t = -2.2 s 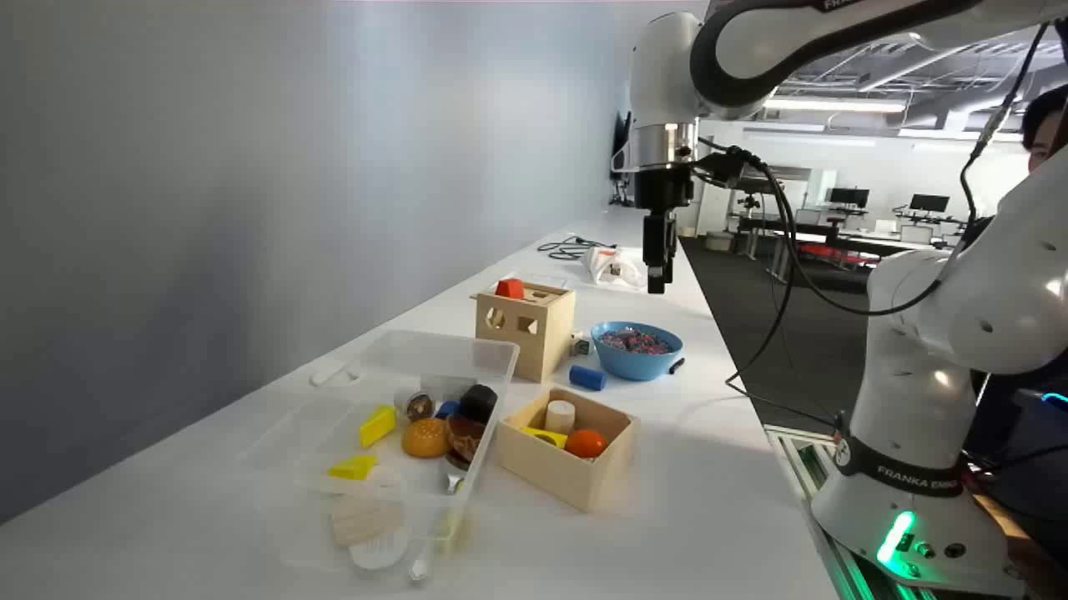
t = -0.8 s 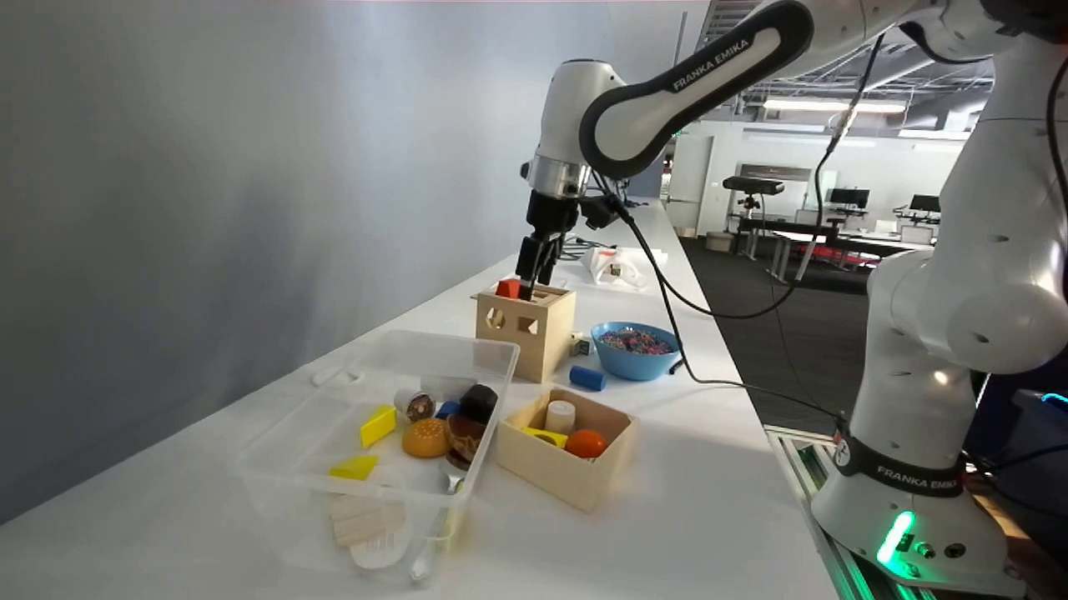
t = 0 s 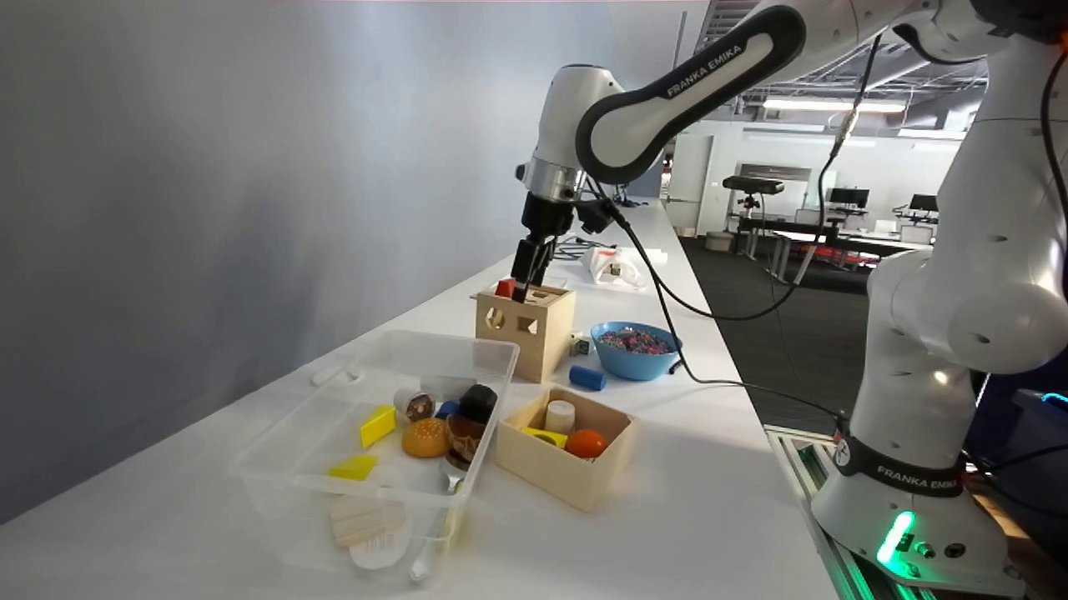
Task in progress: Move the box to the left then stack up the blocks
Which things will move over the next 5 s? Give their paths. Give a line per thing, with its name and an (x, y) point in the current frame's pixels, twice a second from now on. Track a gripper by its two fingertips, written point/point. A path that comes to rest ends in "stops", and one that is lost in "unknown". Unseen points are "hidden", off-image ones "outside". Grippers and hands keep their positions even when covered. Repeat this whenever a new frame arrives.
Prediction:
wooden shape sorter box: (524, 330) (524, 330) (518, 330) (503, 328) (487, 323) (472, 321) (460, 326) (448, 330) stops
gripper: (535, 285)/(518, 300) (522, 298)/(511, 312) (513, 303)/(509, 309) (509, 305)/(508, 307) (496, 296)/(495, 298) (469, 295)/(468, 297) (435, 297)/(434, 299) (436, 304)/(434, 306) (441, 288)/(428, 296) (508, 249)/(486, 258) (574, 273)/(552, 281)

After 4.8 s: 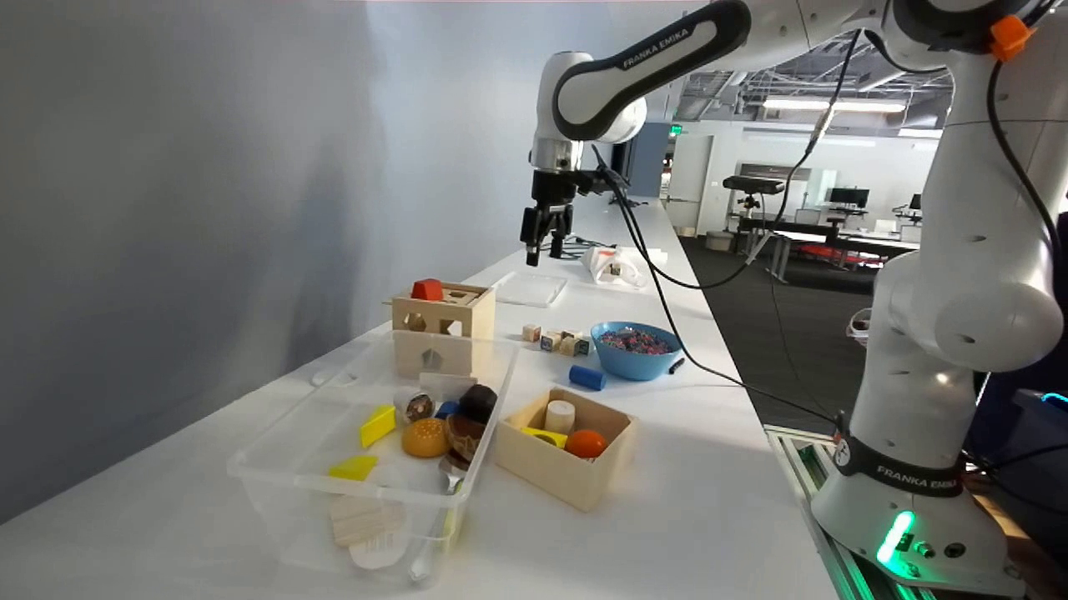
gripper: (554, 256)/(532, 264) (576, 279)/(555, 288) (569, 298)/(552, 314) (571, 315)/(555, 332) (574, 316)/(558, 332) (574, 319)/(562, 332) (576, 317)/(565, 329) (578, 316)/(561, 328) (586, 322)/(566, 331) stops

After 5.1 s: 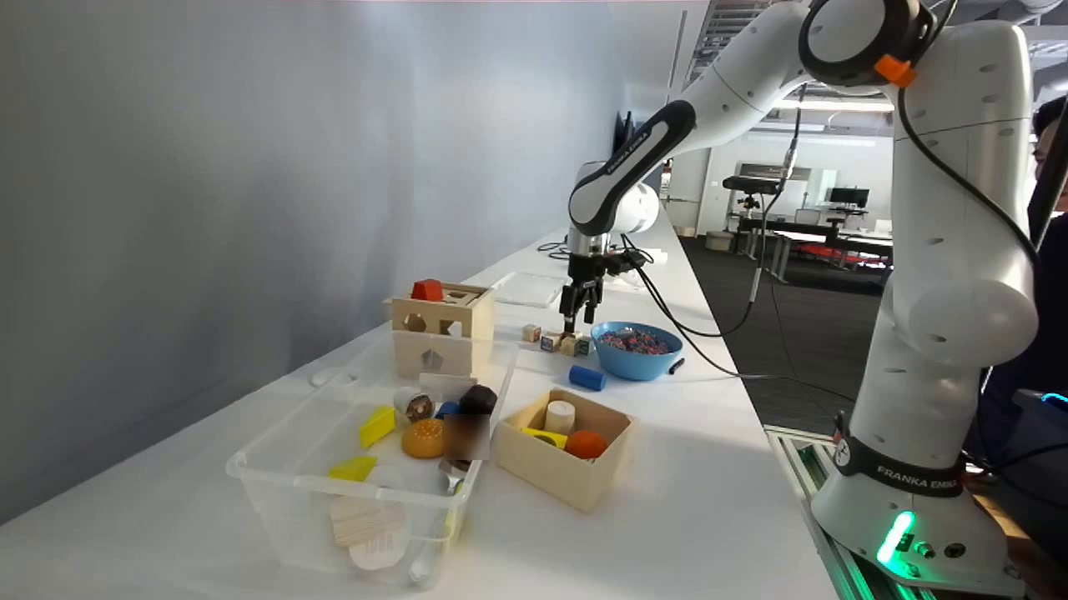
small wooden letter block: (569, 337) (569, 337) (569, 337) (572, 323) (568, 305) (551, 317) (552, 331) stops
gripper: (589, 322)/(570, 332) (588, 329)/(573, 338) (572, 335)/(566, 340) (572, 325)/(567, 329) (568, 305)/(562, 309) (551, 317)/(543, 321) (553, 330)/(546, 335) stops

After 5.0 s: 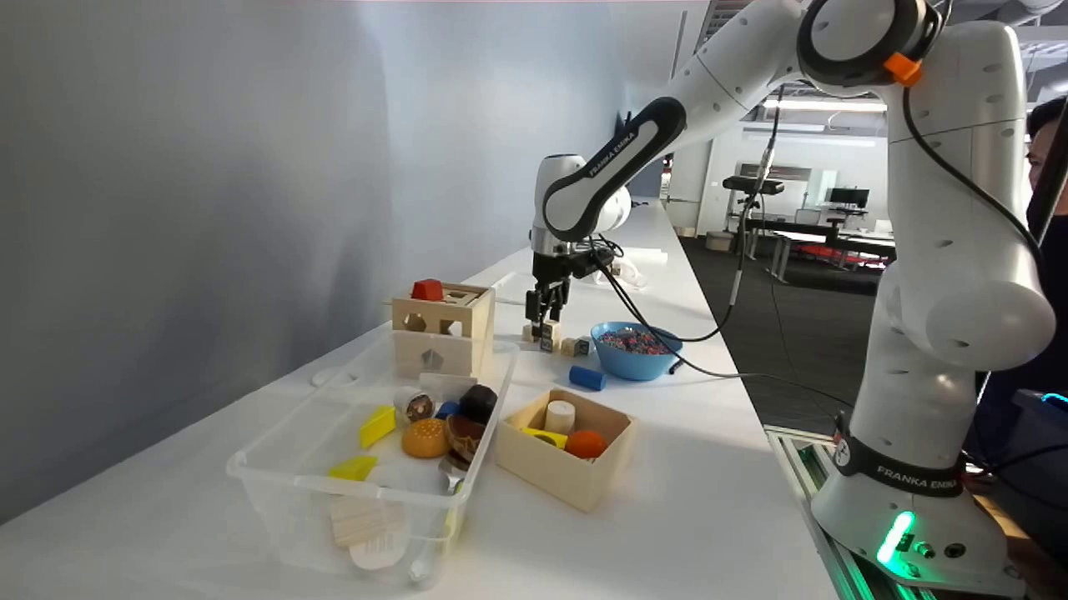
blue bowl of colorful beads: (636, 350) (636, 350) (636, 350) (636, 350) (636, 350) (636, 350) (636, 350) (624, 353) (599, 361) (581, 366) (572, 368)
blue cylinder block: (586, 378) (586, 378) (586, 378) (586, 378) (586, 378) (586, 378) (586, 378) (562, 381) (512, 386) (488, 387) (479, 387)
gripper: (554, 324)/(538, 335) (554, 308)/(534, 320) (578, 294)/(568, 305) (620, 298)/(624, 310) (632, 306)/(646, 321) (621, 312)/(630, 325) (611, 334)/(616, 341) (605, 344)/(607, 345) (591, 350)/(592, 351) (570, 355)/(571, 356) (566, 356)/(567, 358)

